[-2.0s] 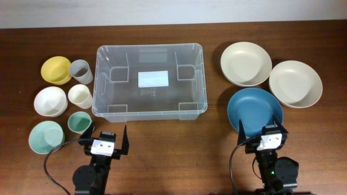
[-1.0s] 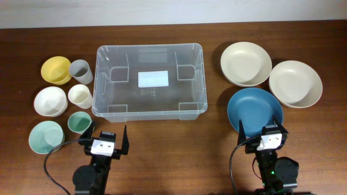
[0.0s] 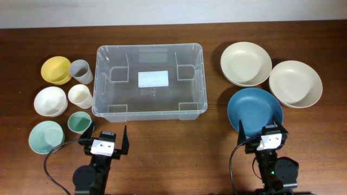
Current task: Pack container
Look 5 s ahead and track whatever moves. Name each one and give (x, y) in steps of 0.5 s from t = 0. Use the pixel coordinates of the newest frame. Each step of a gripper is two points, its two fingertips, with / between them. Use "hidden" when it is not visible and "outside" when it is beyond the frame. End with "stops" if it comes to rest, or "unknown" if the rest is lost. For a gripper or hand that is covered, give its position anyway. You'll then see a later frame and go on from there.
blue bowl: (255, 113) (255, 113) (255, 113) (255, 113) (255, 113) (255, 113) (253, 113) (239, 107) (202, 89) (166, 71) (144, 73)
robot's right gripper: (241, 121)/(270, 117) (238, 119)/(267, 114) (243, 108)/(272, 108) (273, 113)/(290, 136) (269, 117)/(284, 137) (259, 121)/(273, 139) (262, 128)/(265, 133) (263, 133)/(263, 134) (299, 71)/(299, 71) (183, 67)/(183, 67) (163, 85)/(163, 85)

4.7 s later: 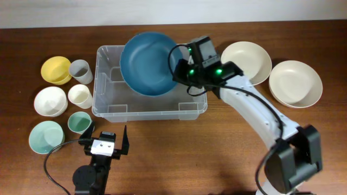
blue bowl: (151, 64) (139, 79) (136, 84) (136, 87) (136, 90) stops
robot's right gripper: (175, 75)/(175, 75) (160, 89)/(160, 89) (159, 94)/(160, 94) (157, 97)/(158, 98) (155, 98)/(157, 99) (146, 95)/(161, 102) (151, 72)/(175, 76) (294, 42)/(320, 63) (309, 83)/(327, 104) (301, 92)/(317, 112) (295, 88)/(311, 107)

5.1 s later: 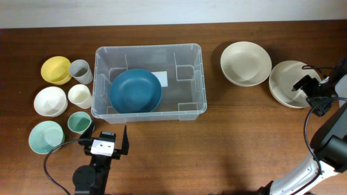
large cream bowl: (296, 84) (296, 84) (296, 84) (294, 84) (321, 72) (284, 27) (203, 54) (137, 77) (136, 82) (135, 88) (135, 90)
robot's right gripper: (293, 90)/(309, 109) (294, 92)/(309, 108) (293, 98)/(304, 110) (305, 105)/(306, 106) (325, 98)/(325, 98) (286, 43)/(286, 43) (171, 64)/(172, 64) (161, 78)/(162, 78) (157, 84)/(159, 84) (156, 85)/(158, 85) (148, 84)/(163, 88)

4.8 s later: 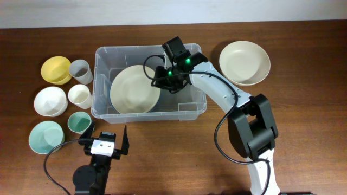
large cream bowl: (245, 63) (245, 63) (245, 63) (245, 63) (245, 63) (245, 63) (244, 63) (242, 62) (236, 57) stops
robot's right gripper: (152, 85)/(159, 86) (150, 83)/(167, 85) (242, 14)/(273, 25) (267, 57)/(287, 74) (250, 69)/(268, 85) (248, 70)/(265, 85) (250, 73)/(262, 84) (255, 77)/(256, 78) (266, 47)/(266, 47) (271, 48)/(275, 52) (251, 63)/(262, 72)

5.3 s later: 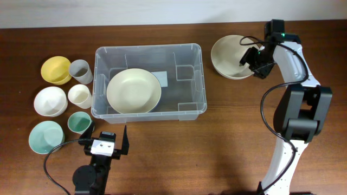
large cream bowl: (236, 57) (236, 57) (229, 56) (240, 35) (230, 34) (184, 55) (138, 76) (136, 82) (133, 88) stops
robot's right gripper: (241, 65)/(253, 74) (240, 68)/(252, 77) (246, 71)/(246, 71) (253, 49)/(253, 49) (234, 30)/(234, 30) (170, 67)/(170, 67) (164, 76)/(164, 76) (161, 84)/(161, 84) (157, 86)/(157, 86) (150, 86)/(163, 87) (169, 40)/(197, 40)

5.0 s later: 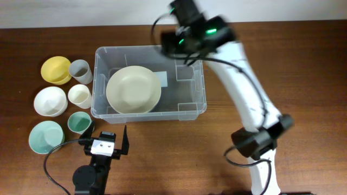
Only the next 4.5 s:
robot's left gripper: (94, 121)/(124, 126) (94, 121)/(124, 126) (94, 121)/(124, 126) (94, 121)/(124, 126) (90, 117)/(122, 122) (62, 102)/(102, 102) (38, 66)/(78, 61) (16, 90)/(47, 75) (20, 118)/(40, 97) (26, 123)/(44, 102)
robot's right gripper: (169, 40)/(197, 40) (280, 18)/(310, 33) (285, 68)/(310, 83) (289, 77)/(313, 92) stops

